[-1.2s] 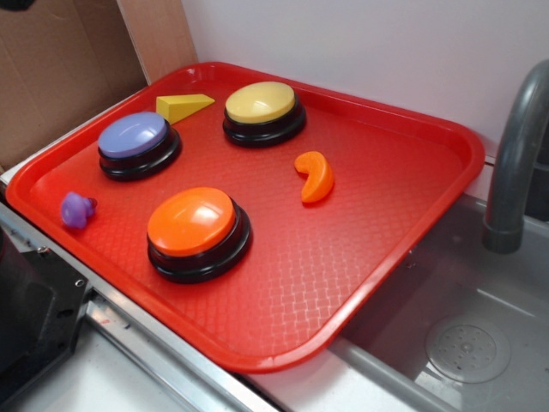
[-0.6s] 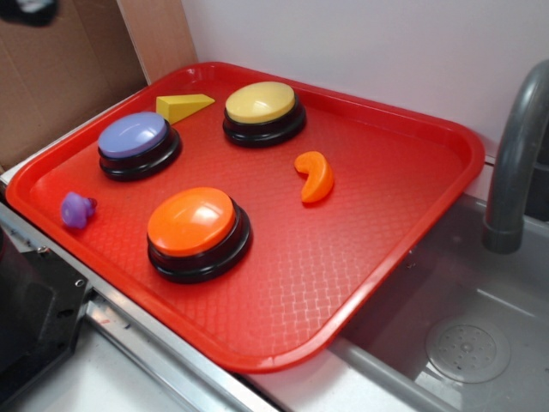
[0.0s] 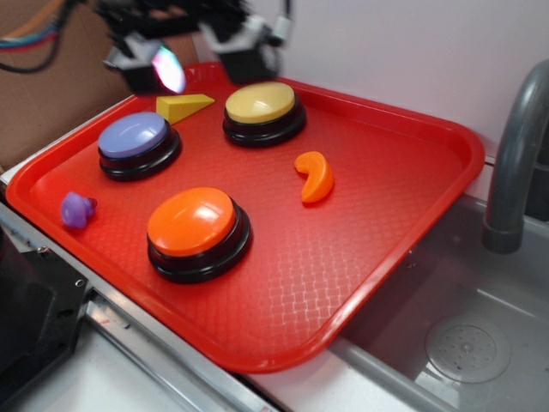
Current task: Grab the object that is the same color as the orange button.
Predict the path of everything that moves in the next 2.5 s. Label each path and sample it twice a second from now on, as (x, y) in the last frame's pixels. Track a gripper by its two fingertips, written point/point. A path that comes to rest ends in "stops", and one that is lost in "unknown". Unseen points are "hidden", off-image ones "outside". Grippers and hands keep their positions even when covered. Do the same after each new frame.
orange toy fruit slice: (316, 176) (316, 176) (316, 176) (324, 175) (305, 159) (250, 107)
robot's right gripper: (186, 100)/(261, 88) (281, 158)/(354, 146) (306, 181)/(373, 170) (322, 180)/(365, 174) (308, 166)/(345, 164) (256, 100)/(289, 106)

